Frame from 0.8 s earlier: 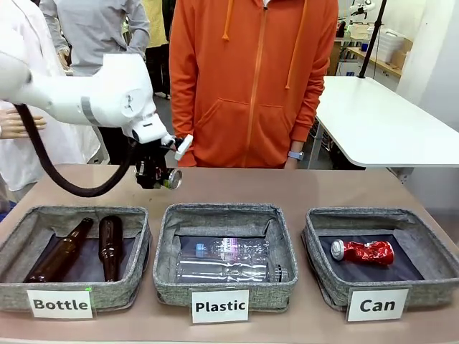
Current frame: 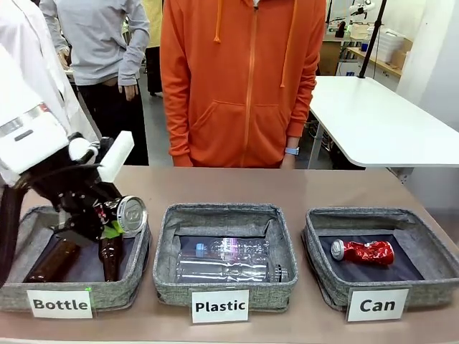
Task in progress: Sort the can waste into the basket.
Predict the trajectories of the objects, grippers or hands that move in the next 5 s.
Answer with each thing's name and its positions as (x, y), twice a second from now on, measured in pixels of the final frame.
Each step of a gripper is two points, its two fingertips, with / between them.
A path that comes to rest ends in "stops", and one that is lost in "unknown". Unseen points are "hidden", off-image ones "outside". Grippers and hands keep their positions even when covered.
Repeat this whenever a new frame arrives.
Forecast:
crushed black can: (111, 214) (134, 205) (246, 177) (355, 186) (385, 209) (385, 224) (390, 262) (397, 262) stops
robot's left gripper: (119, 236)/(119, 236) (130, 233)/(130, 233) (255, 189)/(255, 189) (361, 199)/(361, 199) (399, 233)/(399, 233) (383, 239)/(386, 220) (382, 240)/(385, 222) (361, 236)/(365, 217) (323, 190)/(324, 174) (206, 158)/(193, 148) (130, 131)/(127, 149)
robot's right gripper: outside outside outside outside outside outside outside outside outside (425, 188)/(439, 165) (363, 190)/(371, 160)

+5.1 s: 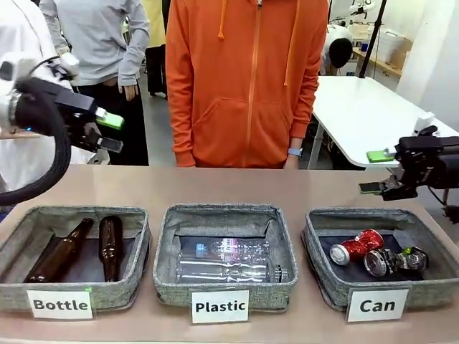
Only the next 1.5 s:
robot's left gripper: (118, 122)/(120, 144) (66, 165)/(77, 185) stops

